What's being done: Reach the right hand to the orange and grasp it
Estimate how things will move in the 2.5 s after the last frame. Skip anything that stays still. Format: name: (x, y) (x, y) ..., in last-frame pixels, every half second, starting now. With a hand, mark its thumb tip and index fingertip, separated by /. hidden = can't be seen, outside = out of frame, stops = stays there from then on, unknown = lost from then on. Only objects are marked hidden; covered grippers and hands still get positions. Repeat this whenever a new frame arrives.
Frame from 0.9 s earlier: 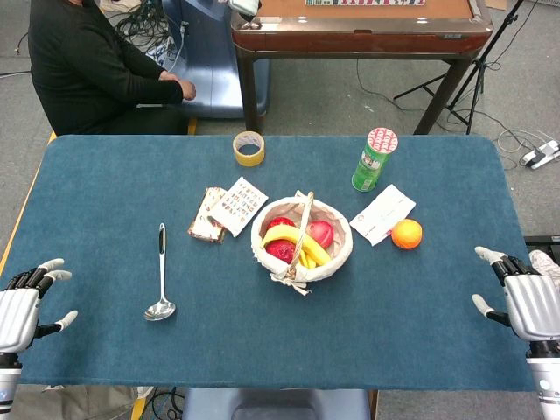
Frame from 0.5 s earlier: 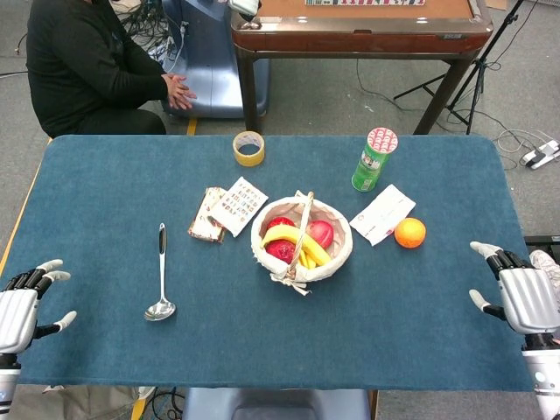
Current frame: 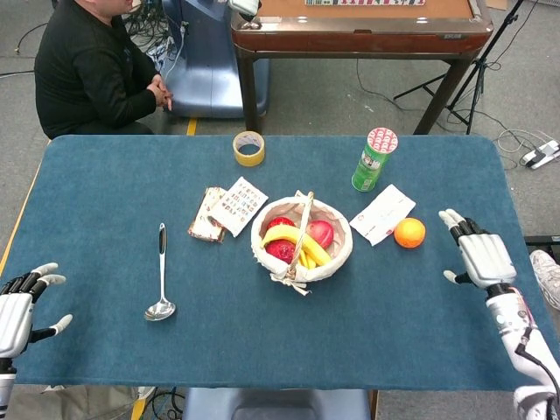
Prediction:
orange: (409, 233) (409, 233) (403, 233) (366, 225) (347, 226) (333, 235)
left robot hand: (70, 317)/(64, 279) (66, 319)/(59, 282) (60, 320)/(53, 283) (60, 321)/(51, 283) stops
right robot hand: (445, 273)/(440, 213) (417, 254)/(412, 202) (402, 247)/(397, 215) (367, 243)/(358, 208) (349, 245)/(337, 197) (361, 244)/(349, 193)

